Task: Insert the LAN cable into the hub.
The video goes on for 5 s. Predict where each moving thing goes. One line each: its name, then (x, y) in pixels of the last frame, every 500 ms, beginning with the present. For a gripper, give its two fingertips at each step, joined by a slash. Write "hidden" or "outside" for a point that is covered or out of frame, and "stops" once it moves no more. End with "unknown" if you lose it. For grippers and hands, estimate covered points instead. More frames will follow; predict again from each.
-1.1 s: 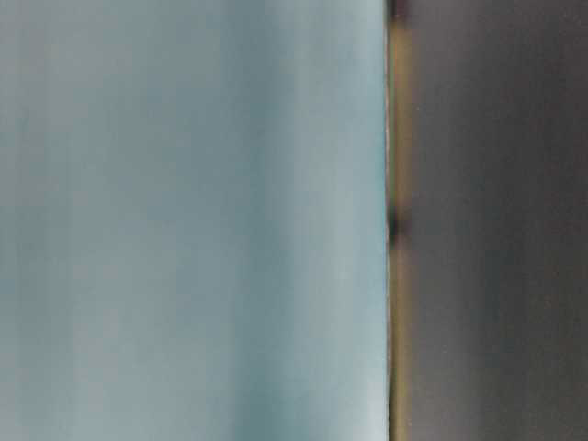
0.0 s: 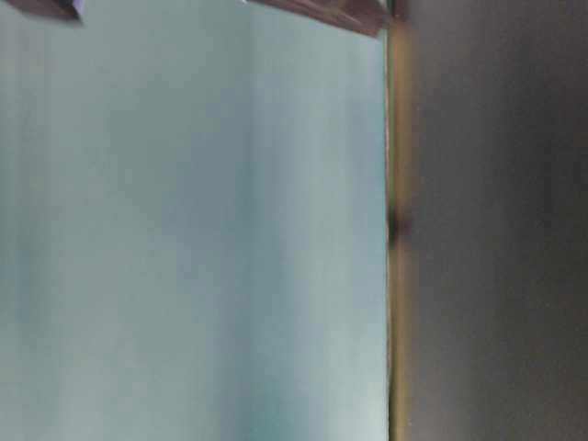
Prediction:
gray USB hub: hidden hidden hidden hidden hidden hidden (564, 381) (558, 375) (516, 365) (484, 353) (481, 343)
left gripper: outside (476, 434)/(484, 439) (532, 430)/(541, 437) (576, 426)/(585, 434) (581, 424)/(586, 434) (568, 422)/(581, 432) (542, 419)/(572, 429) (531, 414)/(565, 424) (490, 401)/(525, 413) (460, 387)/(495, 401) (452, 374)/(486, 389)
right gripper: (379, 33)/(388, 20) (414, 77)/(424, 63) (409, 82)/(424, 63) (405, 84)/(425, 61) (411, 77)/(431, 52) (471, 96)/(485, 74) (567, 131)/(569, 116) (586, 152)/(586, 138) (552, 173)/(565, 168) (521, 200)/(544, 204) (524, 204)/(548, 208)

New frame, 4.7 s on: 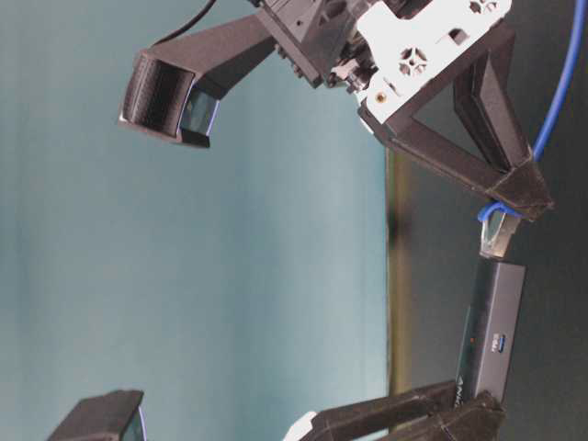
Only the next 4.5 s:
blue LAN cable: (545, 133) (541, 125) (535, 121) (522, 128) (527, 127) (537, 121) (537, 121) (546, 124) (567, 175) (580, 243)
gray USB hub: (485, 354) (478, 336) (469, 324) (451, 337) (453, 337) (471, 332) (488, 334) (499, 339) (534, 348) (571, 356)
left gripper: (461, 388)/(496, 402) (445, 364)/(479, 380) (431, 348)/(464, 365) (425, 365)/(457, 380) (431, 362)/(463, 377) (448, 351)/(483, 367) (464, 351)/(500, 368) (475, 358)/(512, 375) (508, 370)/(547, 385) (545, 380)/(584, 394)
right gripper: (517, 207)/(542, 211) (529, 202)/(552, 206) (530, 199)/(553, 203) (495, 203)/(520, 212) (495, 203)/(520, 211) (512, 203)/(537, 208) (518, 204)/(546, 208) (518, 167)/(556, 162) (472, 96)/(507, 77) (410, 64)/(425, 40)

